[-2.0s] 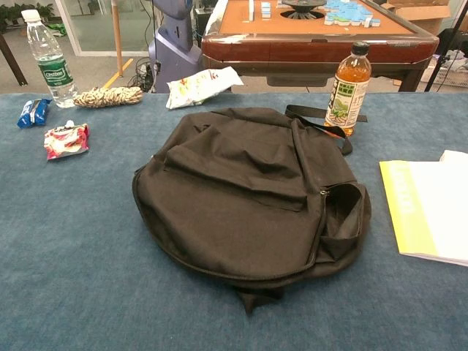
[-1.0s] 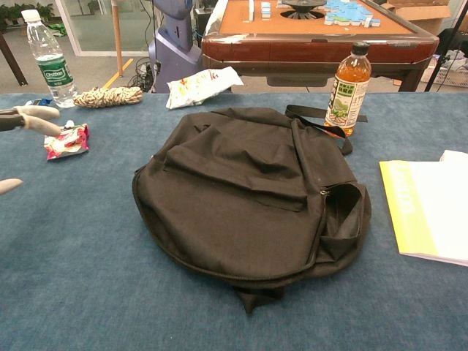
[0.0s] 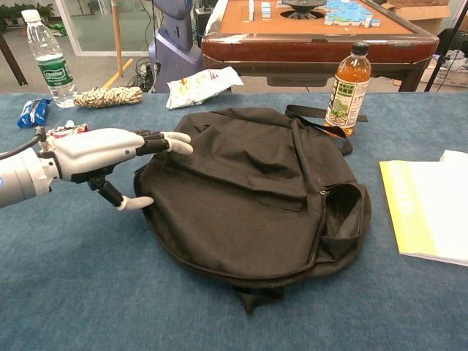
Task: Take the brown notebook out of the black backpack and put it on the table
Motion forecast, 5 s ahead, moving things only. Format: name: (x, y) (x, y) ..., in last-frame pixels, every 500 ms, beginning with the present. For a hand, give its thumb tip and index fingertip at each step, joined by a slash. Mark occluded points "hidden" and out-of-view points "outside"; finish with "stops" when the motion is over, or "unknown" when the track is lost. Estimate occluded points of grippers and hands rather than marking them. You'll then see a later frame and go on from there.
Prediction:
black backpack: (252, 196) (253, 194) (254, 193) (252, 190) (245, 175) (245, 170) (244, 171) (244, 174) (244, 175) (244, 172) (243, 170)
brown spiral notebook: hidden hidden hidden (250, 180) (242, 177) stops
left robot hand: (153, 200)/(192, 151) (171, 190)/(195, 175) (171, 156)/(192, 164) (166, 113)/(184, 121) (166, 88)/(184, 94) (175, 86)/(184, 95) (176, 90)/(184, 99) (179, 93)/(187, 102) (179, 92)/(187, 101) (178, 89)/(186, 98) (176, 88)/(183, 97)
right robot hand: outside outside outside outside (452, 187)/(413, 119) (371, 226)/(309, 165) (324, 232)/(269, 179) (335, 254)/(285, 206) (318, 243)/(274, 197) (273, 224)/(238, 180) (258, 228)/(225, 174)

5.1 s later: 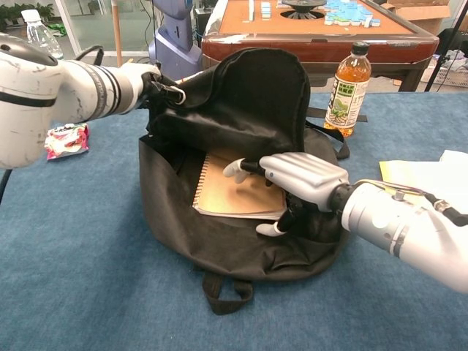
black backpack: (243, 170) (241, 168) (239, 167) (239, 165) (238, 161) (239, 158) (239, 158) (241, 168) (239, 185) stops
brown spiral notebook: (241, 177) (240, 176) (240, 174) (240, 168) (240, 158) (242, 152) (245, 148) (253, 147) (318, 105) (345, 112) (335, 166)
left robot hand: (175, 88)/(183, 97) (171, 88)/(179, 96) (170, 89)/(178, 97) (168, 89)/(176, 97) (167, 88)/(175, 96) (168, 86)/(176, 95) (170, 82)/(177, 91) (169, 78)/(177, 87) (174, 66)/(184, 76) (158, 66)/(161, 57) (124, 63)/(124, 52)
right robot hand: (257, 229)/(224, 173) (251, 230)/(219, 173) (249, 223)/(221, 170) (248, 210)/(223, 166) (248, 185)/(227, 164) (248, 167)/(236, 164) (251, 147)/(236, 146) (277, 85)/(254, 84) (366, 2)/(352, 0) (396, 21)/(379, 21) (364, 62)/(347, 48)

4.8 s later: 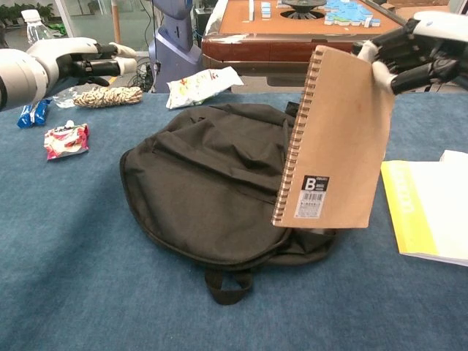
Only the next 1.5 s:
brown spiral notebook: (336, 142) (333, 214) stops
left robot hand: (135, 64)/(135, 54) (103, 61)/(102, 48) (38, 80)/(44, 48) outside
right robot hand: (377, 64)/(358, 61) (339, 57)/(323, 21) (448, 50)/(414, 28) outside

